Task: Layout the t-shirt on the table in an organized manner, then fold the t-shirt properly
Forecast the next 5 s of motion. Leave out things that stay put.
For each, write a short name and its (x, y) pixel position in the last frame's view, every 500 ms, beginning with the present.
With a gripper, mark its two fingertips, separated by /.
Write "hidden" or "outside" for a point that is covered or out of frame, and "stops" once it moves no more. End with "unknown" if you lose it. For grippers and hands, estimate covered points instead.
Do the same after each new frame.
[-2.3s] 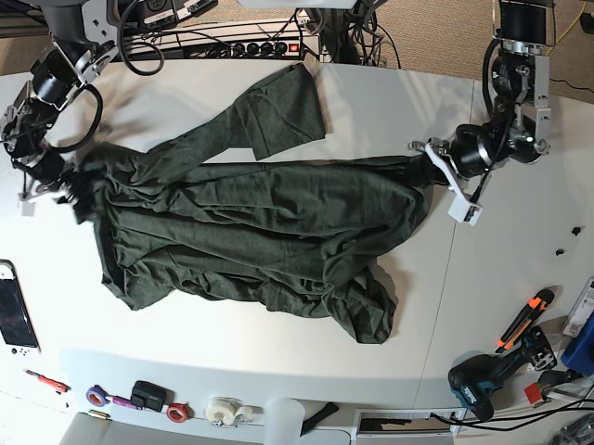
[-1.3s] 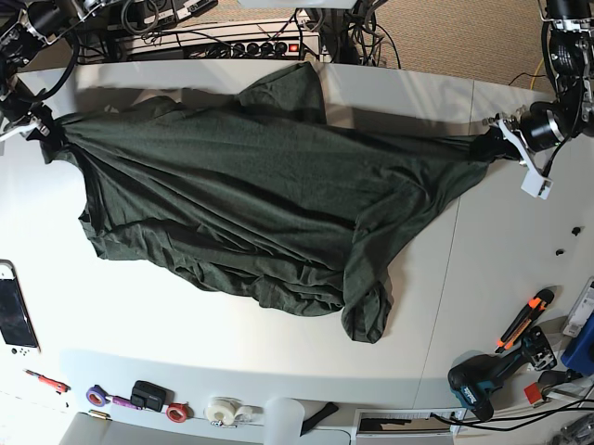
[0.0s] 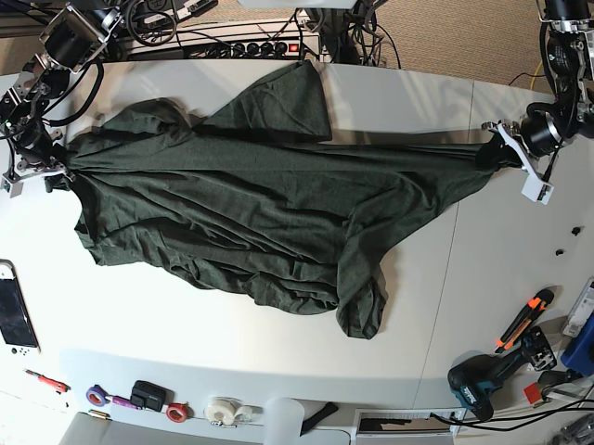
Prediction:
dark green t-shirt: (262, 200) (256, 199) (254, 199) (254, 200) (258, 201) (277, 204) (289, 206) stops
robot's left gripper: (487, 170)/(485, 170) (496, 183)/(480, 179) (428, 162)/(428, 162) (363, 143)/(363, 143) (423, 164)/(423, 164) (479, 179)/(478, 179) (466, 199)/(455, 191) (352, 150)/(343, 133) (300, 119)/(291, 101) (272, 111)/(262, 91) (272, 118)/(261, 98)

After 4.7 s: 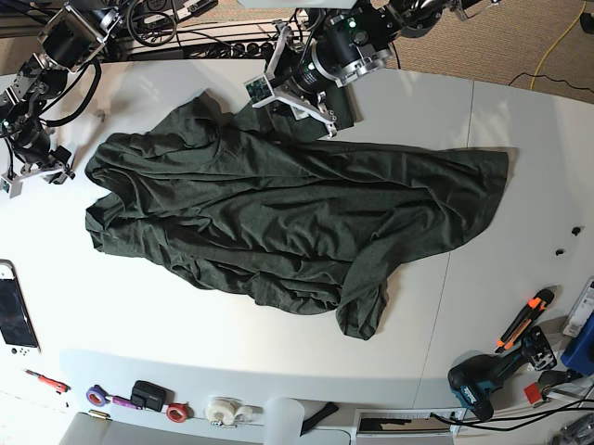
robot's left gripper: (275, 116)/(265, 96) (279, 116)/(268, 97) (270, 120)/(270, 120) (268, 120)/(268, 120) (279, 109)/(263, 81) (277, 124)/(261, 98) (274, 119)/(264, 103) (272, 109)/(268, 102) (273, 111)/(269, 104) (275, 115)/(266, 100) (268, 119)/(260, 104)

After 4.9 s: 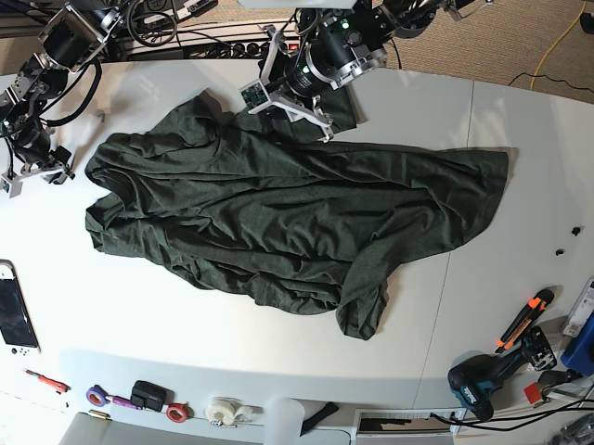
robot's left gripper: (269, 120)/(260, 104) (268, 115)/(258, 98) (273, 116)/(263, 98) (273, 115)/(272, 114) (292, 150)/(291, 148) (293, 149)/(292, 148) (291, 146)/(290, 144) (292, 145)/(291, 144) (291, 144)/(290, 142) (290, 144)/(289, 143) (293, 148)/(292, 147)
robot's right gripper: (73, 169)/(62, 161) (73, 169)/(62, 161) (73, 170)/(62, 161) (73, 170)/(62, 161) (76, 179)/(66, 172) (84, 167)/(78, 162) (140, 128)/(136, 123) (99, 115)/(88, 105) (169, 130)/(157, 121) (177, 135)/(165, 124) (174, 119)/(174, 119)

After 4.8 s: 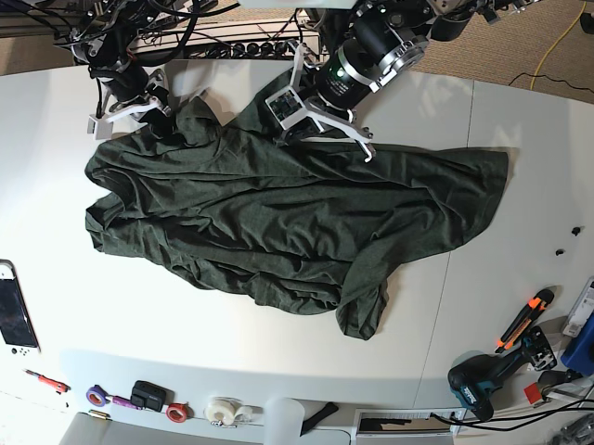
dark green t-shirt: (293, 208) (286, 202) (270, 201) (270, 201) (269, 206) (268, 210) (269, 208) (269, 207) (269, 206) (265, 202) (265, 202)
robot's left gripper: (290, 144)/(289, 143) (315, 162)/(314, 161) (370, 190)/(369, 189) (398, 191)/(397, 190) (382, 288)/(380, 287) (378, 373)/(376, 372) (388, 324)/(387, 323) (422, 254)/(421, 253) (460, 201)/(459, 201) (479, 195)/(467, 186) (477, 199)/(465, 191)
robot's right gripper: (177, 123)/(177, 123) (142, 112)/(141, 112) (110, 106)/(110, 105) (108, 120)/(107, 120) (102, 126)/(101, 126) (102, 126)/(101, 125) (102, 125)/(101, 125) (102, 125)/(101, 125) (102, 126)/(101, 126) (101, 125)/(101, 124) (116, 139)/(97, 130)

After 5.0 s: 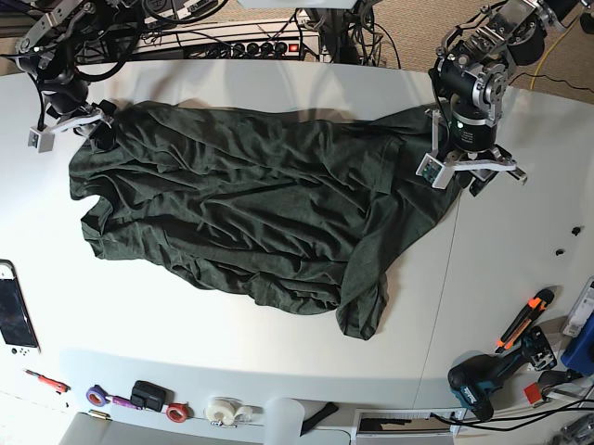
dark green t-shirt: (265, 202) (265, 202) (265, 202) (265, 202) (265, 201) (258, 197) (256, 195) (255, 195) (255, 195) (256, 192) (254, 187)
robot's left gripper: (477, 199)/(465, 191) (477, 199)/(465, 190) (467, 199)/(455, 190) (467, 199)/(454, 191) (510, 220)/(495, 215) (468, 149)/(458, 146) (459, 133)/(441, 127) (458, 123)/(439, 119) (412, 116)/(408, 114) (448, 131)/(447, 130) (440, 119)/(439, 118)
robot's right gripper: (116, 139)/(97, 130) (41, 157)/(24, 141) (85, 145)/(76, 129) (120, 157)/(112, 148) (113, 136)/(112, 134) (107, 125)/(106, 124) (98, 122)/(96, 121) (101, 123)/(99, 121) (101, 122)/(100, 121) (92, 124)/(91, 123) (95, 115)/(94, 114)

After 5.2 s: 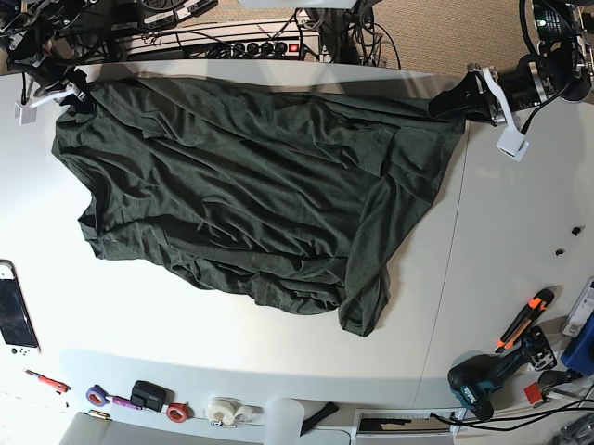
dark green t-shirt: (253, 185) (250, 183) (250, 195) (253, 210) (255, 216) (257, 214) stops
robot's left gripper: (436, 119)/(436, 118) (447, 119)/(447, 119) (464, 147)/(463, 147) (455, 184)/(454, 184) (462, 189)/(460, 188) (472, 202)/(456, 194) (474, 227)/(458, 219) (443, 206)/(443, 206) (397, 207)/(397, 207) (403, 193)/(403, 193) (409, 186)/(409, 185)
robot's right gripper: (96, 104)/(95, 103) (78, 110)/(77, 109) (73, 126)/(72, 125) (76, 155)/(74, 155) (89, 164)/(87, 164) (91, 171)/(77, 164) (83, 188)/(67, 182) (87, 187)/(87, 187) (108, 170)/(108, 170) (96, 158)/(96, 158) (86, 155)/(85, 155)

